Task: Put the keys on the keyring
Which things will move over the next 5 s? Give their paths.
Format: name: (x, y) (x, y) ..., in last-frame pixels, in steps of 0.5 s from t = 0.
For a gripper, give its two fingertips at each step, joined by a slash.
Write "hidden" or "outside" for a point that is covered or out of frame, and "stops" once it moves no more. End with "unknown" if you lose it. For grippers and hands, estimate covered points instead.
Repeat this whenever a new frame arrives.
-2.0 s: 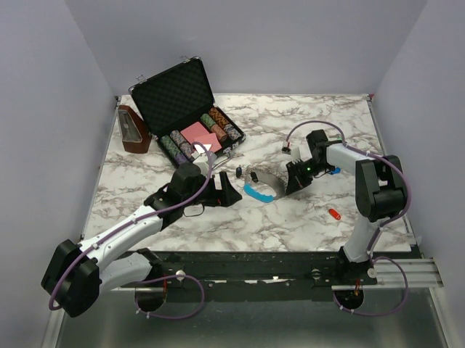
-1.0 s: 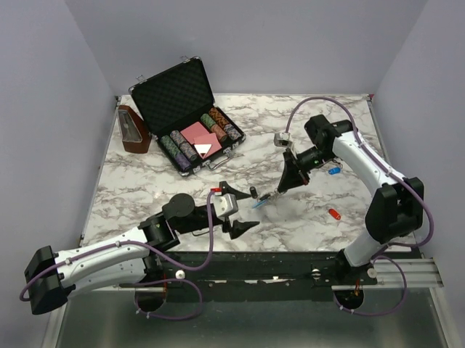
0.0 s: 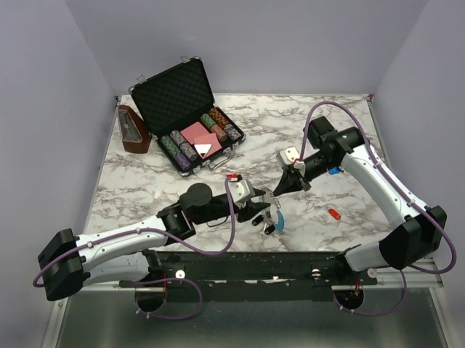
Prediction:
metal keyring holder with blue handle: (273, 211) (271, 212) (271, 213) (270, 213) (258, 210) (260, 211) (262, 211) (260, 213) stops
robot's left gripper: (267, 194)/(271, 204) (271, 192)/(274, 199) (272, 196)/(272, 196) (273, 197)/(273, 197) (259, 196)/(259, 196) stops
robot's right gripper: (273, 194)/(273, 194) (273, 195)/(273, 195) (272, 195)/(272, 195) (272, 195)/(272, 195) (272, 195)/(268, 186) (268, 192)/(265, 184) (263, 195)/(262, 193) stops

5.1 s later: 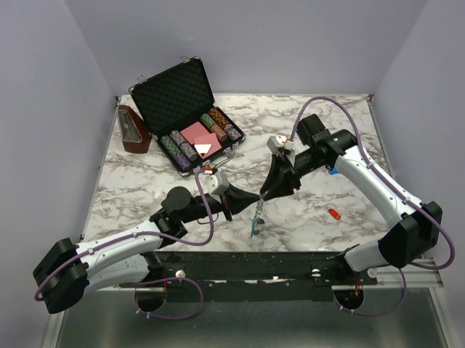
metal keyring holder with blue handle: (257, 215) (247, 223) (239, 224) (235, 214) (235, 214) (231, 214) (228, 214) (230, 217) stops
robot's left gripper: (260, 197)/(260, 197) (243, 210)/(243, 210) (238, 210)/(238, 210) (237, 194)/(237, 194) (234, 190)/(234, 190) (230, 198)/(230, 198) (229, 200)/(229, 200) stops
robot's right gripper: (264, 198)/(260, 192) (267, 203)/(261, 191) (268, 205)/(261, 193) (270, 198)/(264, 186) (311, 181)/(314, 173) (328, 209)/(333, 199) (325, 206)/(330, 199) (330, 207)/(333, 203) (329, 209)/(331, 206) stops

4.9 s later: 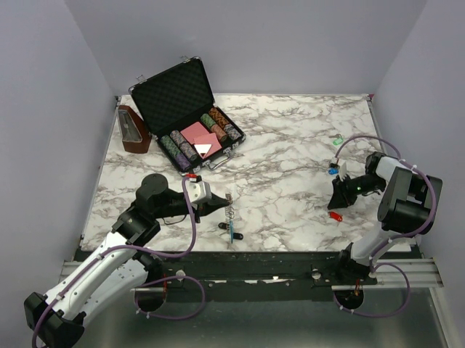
metal keyring holder with blue handle: (230, 218) (230, 218) (230, 218) (230, 219) (230, 219) (230, 219) (230, 219) (233, 214) (237, 205) (242, 197) (248, 197)
key with red tag: (335, 215) (335, 215) (335, 215) (335, 215) (335, 216) (335, 216) (330, 202) (314, 187) (293, 171) (276, 175) (262, 179)
robot's left gripper: (230, 203)/(230, 203) (230, 203)/(230, 203) (230, 203)/(230, 203) (230, 204)/(230, 204) (230, 204)/(230, 204) (230, 204)/(230, 204) (230, 204)/(230, 204) (230, 202)/(230, 202) (236, 191)/(236, 191) (243, 176)/(243, 176) (249, 178)/(249, 178)
robot's right gripper: (328, 208)/(330, 206) (329, 208)/(331, 206) (330, 210)/(332, 208) (330, 210)/(331, 209) (330, 211)/(331, 210) (330, 211)/(330, 211) (330, 207)/(330, 207) (321, 175)/(321, 175) (293, 165)/(293, 165) (275, 174)/(275, 174) (260, 175)/(260, 175)

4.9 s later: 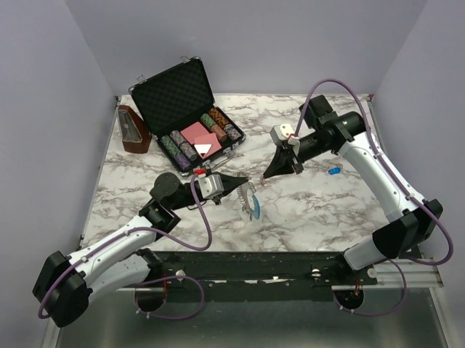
key with red tag: (264, 179) (258, 179) (255, 180) (254, 181) (255, 181) (256, 181) (255, 181) (253, 181) stops
robot's left gripper: (248, 178)/(248, 178) (249, 178)/(249, 178) (250, 179)/(250, 179) (250, 178)/(250, 178) (251, 178)/(251, 178) (251, 177)/(251, 177) (250, 176)/(250, 176) (249, 174)/(249, 174) (247, 171)/(247, 171) (246, 169)/(246, 169) (249, 173)/(249, 173)
robot's right gripper: (263, 176)/(263, 176) (257, 174)/(257, 174) (255, 176)/(255, 176) (255, 176)/(255, 176) (255, 175)/(255, 175) (254, 176)/(254, 176) (253, 176)/(253, 176) (253, 177)/(253, 177) (252, 176)/(252, 176) (256, 176)/(255, 170) (255, 171)/(253, 163)

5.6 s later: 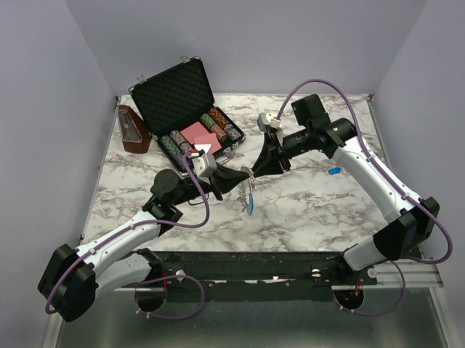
metal keyring holder with blue handle: (246, 191) (247, 192) (247, 194) (253, 188) (260, 181) (265, 179) (268, 183) (268, 187) (270, 186) (269, 187) (268, 189)
key with red tag: (252, 182) (252, 182) (252, 182) (260, 177) (268, 172) (272, 170) (273, 174) hidden hidden hidden hidden
robot's left gripper: (249, 174)/(249, 174) (249, 173)/(249, 173) (249, 173)/(249, 173) (247, 170)/(250, 178) (245, 165)/(253, 185) (246, 163)/(253, 178) (251, 161)/(256, 172) (257, 162)/(261, 169) (262, 163)/(265, 171) (264, 162)/(267, 168) (265, 163)/(268, 168)
robot's right gripper: (253, 175)/(252, 171) (252, 176)/(251, 172) (249, 174)/(249, 174) (254, 175)/(254, 175) (262, 160)/(262, 160) (268, 163)/(268, 163) (273, 163)/(273, 163) stops

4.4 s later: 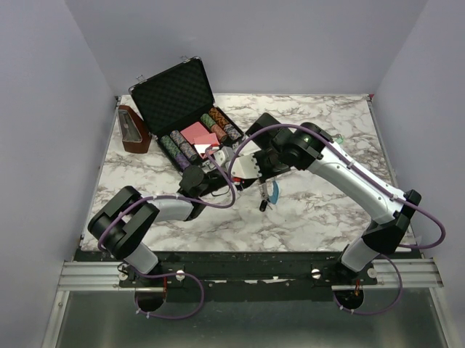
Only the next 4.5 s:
metal keyring holder with blue handle: (270, 186) (268, 189) (267, 190) (271, 188) (263, 185) (265, 185) (261, 186) stops
robot's left gripper: (264, 163)/(267, 169) (265, 162)/(268, 168) (262, 173)/(265, 179) (253, 162)/(258, 170) (256, 157)/(260, 167) (258, 159)/(261, 166) (263, 161)/(264, 164) (263, 163)/(264, 164) (264, 162)/(264, 162) (259, 165)/(259, 165)
robot's right gripper: (272, 164)/(272, 164) (272, 166)/(272, 166) (272, 166)/(272, 166) (275, 163)/(275, 163) (268, 160)/(268, 160) (266, 162)/(266, 162) (265, 162)/(265, 162) (265, 162)/(265, 162) (265, 162)/(265, 162) (264, 160)/(263, 152)

